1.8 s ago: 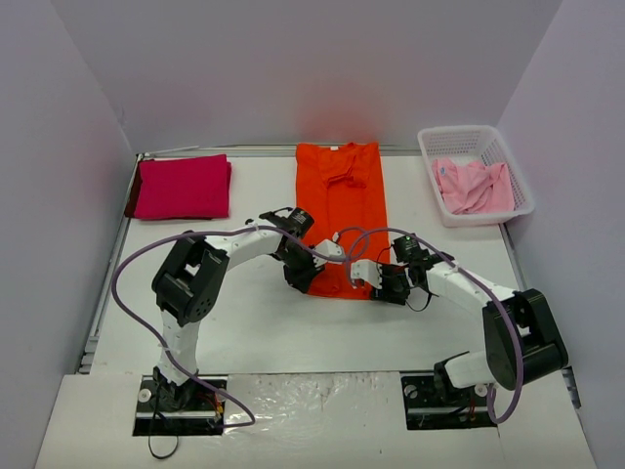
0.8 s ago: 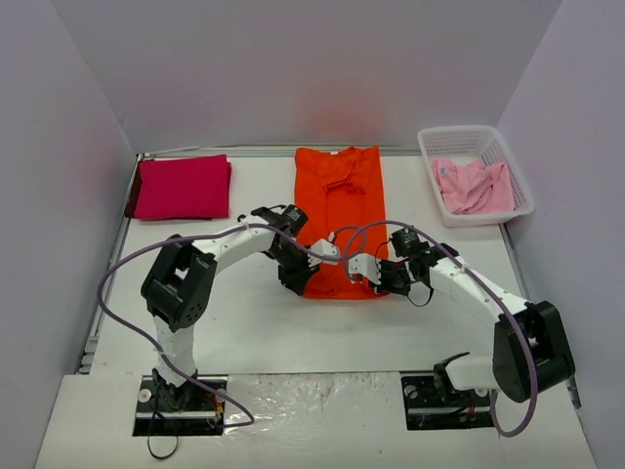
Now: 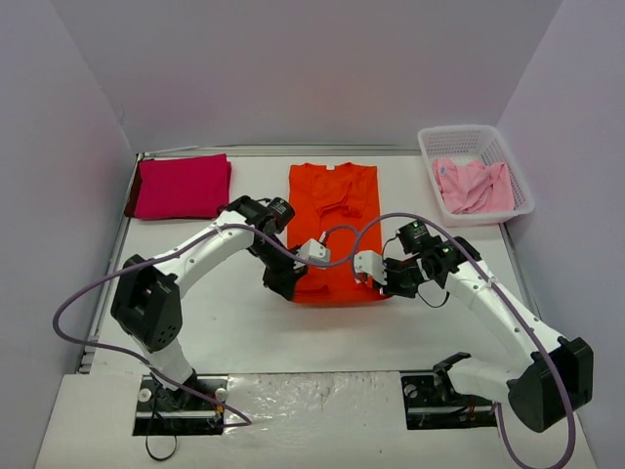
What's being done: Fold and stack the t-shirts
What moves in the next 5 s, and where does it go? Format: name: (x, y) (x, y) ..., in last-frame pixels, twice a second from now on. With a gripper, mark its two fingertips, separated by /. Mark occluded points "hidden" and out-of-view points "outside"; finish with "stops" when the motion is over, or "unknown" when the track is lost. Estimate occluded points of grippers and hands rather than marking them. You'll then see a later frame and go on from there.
robot's left gripper: (291, 299)/(291, 299) (288, 293)/(288, 294) (292, 266)/(292, 266) (292, 250)/(292, 250) (295, 236)/(295, 236) (294, 227)/(294, 227) (294, 231)/(295, 231) (293, 215)/(297, 226) (287, 215)/(292, 227) (289, 264)/(292, 278) (291, 261)/(296, 275)
robot's right gripper: (385, 294)/(385, 294) (384, 285)/(384, 285) (385, 267)/(385, 267) (381, 246)/(381, 246) (380, 234)/(380, 234) (376, 223)/(376, 223) (374, 227)/(374, 227) (375, 229)/(377, 210) (378, 226)/(384, 202) (385, 273)/(391, 251) (381, 279)/(386, 258)

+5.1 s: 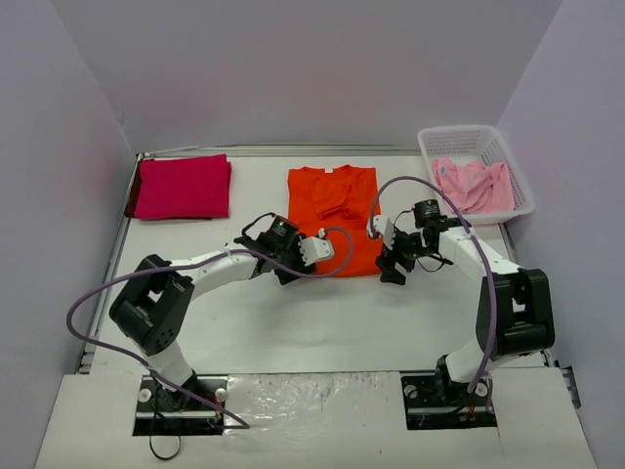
orange t-shirt: (334, 223) (334, 223) (334, 223) (334, 223) (333, 224) (330, 227) (328, 229) (327, 229) (328, 237) (323, 254) (322, 256)
robot's left gripper: (292, 261)/(297, 274) (296, 268)/(297, 273) (293, 273)/(295, 281) (298, 275)/(299, 277) (299, 277)/(299, 278) (299, 284)/(299, 284) (298, 285)/(298, 285) (298, 285)/(298, 285) (295, 286)/(295, 287) (283, 298)/(283, 298) (274, 275)/(274, 275)
robot's right gripper: (381, 279)/(386, 258) (381, 279)/(386, 258) (382, 279)/(387, 257) (383, 277)/(388, 256) (381, 272)/(386, 249) (375, 283)/(375, 274) (375, 288)/(375, 277) (370, 276)/(370, 275) (376, 279)/(376, 279) (376, 280)/(376, 280) (368, 267)/(368, 267)

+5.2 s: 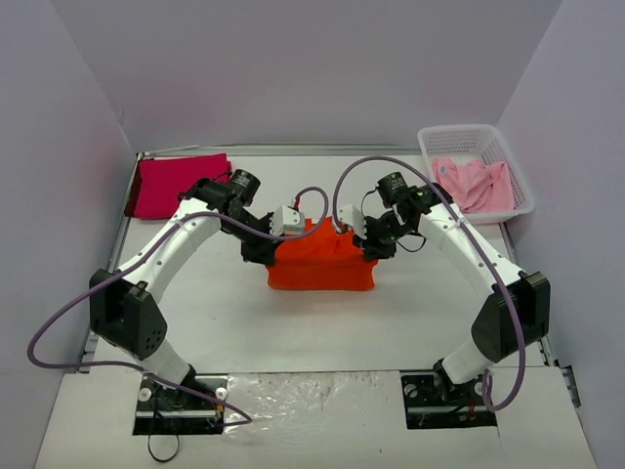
orange t-shirt: (321, 256) (323, 250) (321, 244) (319, 240) (318, 234) stops
robot's left gripper: (274, 266)/(274, 266) (277, 249)/(277, 249) (274, 233)/(274, 233) (275, 227)/(275, 227) (265, 203)/(274, 217) (239, 184)/(259, 199) (184, 216)/(211, 214) (176, 219)/(205, 218) (175, 223)/(205, 223) (194, 231)/(219, 230) (240, 249)/(255, 236)
robot's right gripper: (365, 261)/(365, 261) (366, 238)/(366, 238) (356, 221)/(356, 221) (350, 215)/(350, 215) (343, 206)/(349, 190) (345, 160)/(368, 133) (302, 261)/(309, 227) (292, 285)/(294, 260) (283, 273)/(284, 261) (287, 270)/(287, 270) (282, 260)/(282, 260)

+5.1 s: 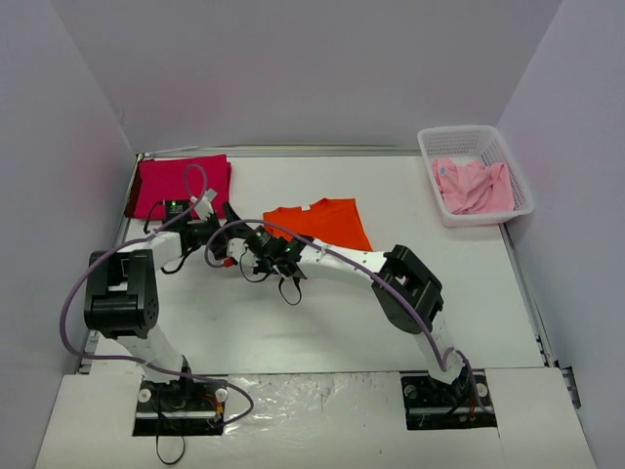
orange t-shirt: (317, 234) (315, 233) (315, 233) (315, 232) (309, 226) (288, 212) (251, 199) (215, 185) (194, 180) (189, 182) (189, 189)
robot's left gripper: (245, 251)/(259, 237) (267, 258)/(278, 240) (279, 246)/(289, 229) (288, 242)/(289, 242) (288, 230)/(288, 230) (263, 202)/(264, 202) (229, 176)/(230, 176) (190, 167)/(190, 167) (161, 162)/(162, 162) (152, 173)/(153, 173) (138, 181)/(158, 181)
robot's right gripper: (282, 259)/(282, 259) (278, 253)/(278, 253) (279, 254)/(279, 254) (279, 260)/(281, 250) (345, 271)/(354, 237) (364, 290)/(375, 263) (363, 293)/(375, 267) (365, 300)/(376, 274) stops

